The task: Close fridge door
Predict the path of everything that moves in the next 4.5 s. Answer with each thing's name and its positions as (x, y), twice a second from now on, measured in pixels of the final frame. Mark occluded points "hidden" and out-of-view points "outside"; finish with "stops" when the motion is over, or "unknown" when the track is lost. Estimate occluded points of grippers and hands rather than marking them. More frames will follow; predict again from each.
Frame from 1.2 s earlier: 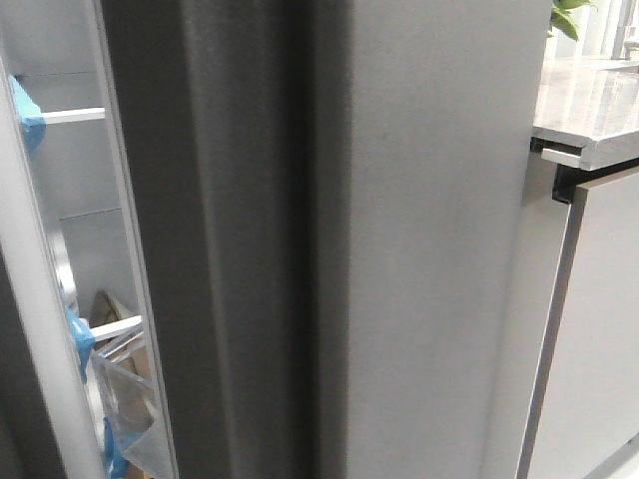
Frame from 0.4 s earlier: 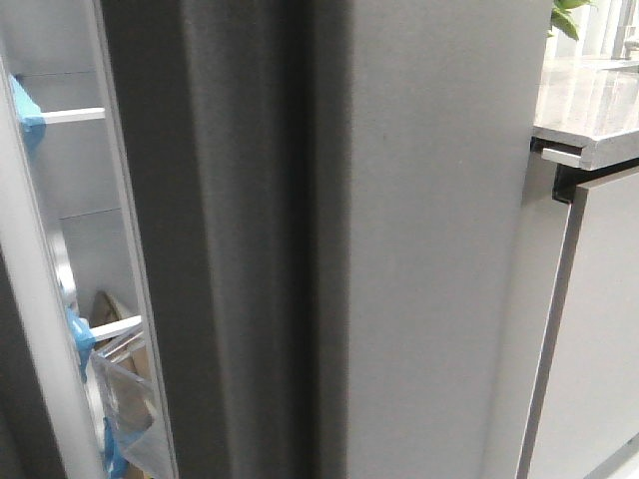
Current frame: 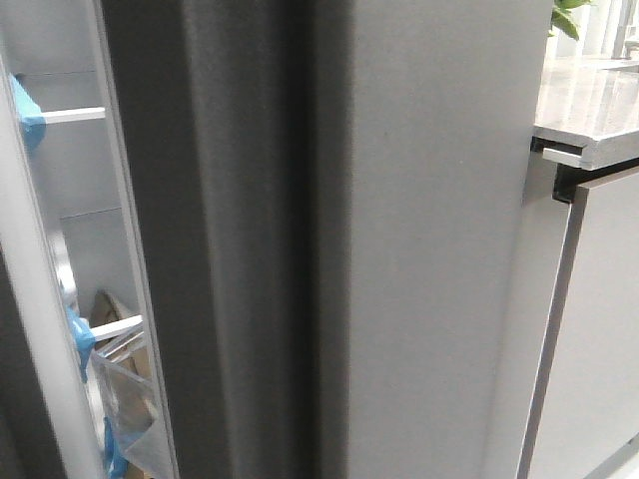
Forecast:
grey fridge door: (327, 235) (276, 235) (262, 235) stops

